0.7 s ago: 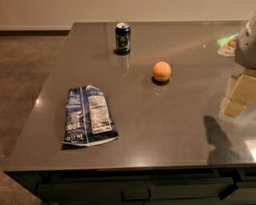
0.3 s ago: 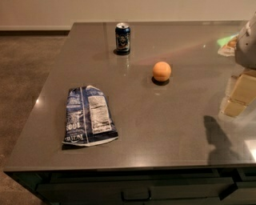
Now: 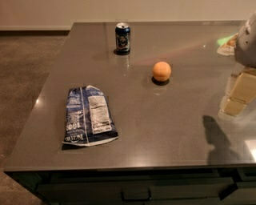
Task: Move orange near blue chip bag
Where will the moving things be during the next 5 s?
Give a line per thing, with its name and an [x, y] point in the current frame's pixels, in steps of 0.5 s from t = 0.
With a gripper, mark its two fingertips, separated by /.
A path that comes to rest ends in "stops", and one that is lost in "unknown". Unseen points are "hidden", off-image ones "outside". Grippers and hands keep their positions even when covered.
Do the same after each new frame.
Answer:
robot gripper: [226, 116]/[220, 51] [207, 107]/[210, 50] [189, 99]/[204, 50] [176, 89]/[195, 50] [168, 83]/[188, 50] [162, 81]/[182, 51] [158, 82]/[177, 54] [155, 81]/[171, 58] [156, 78]/[162, 66] [156, 77]/[161, 66] [155, 78]/[160, 64]

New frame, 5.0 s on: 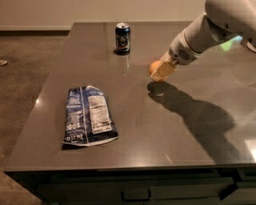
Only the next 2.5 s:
orange: [159, 71] [151, 78] [142, 85] [136, 90] [133, 94] [130, 97]
robot gripper: [155, 78]/[160, 64] [148, 86]/[151, 70] [140, 94]/[142, 75] [135, 100]/[135, 80] [132, 104]/[132, 83] [129, 107]/[129, 86]

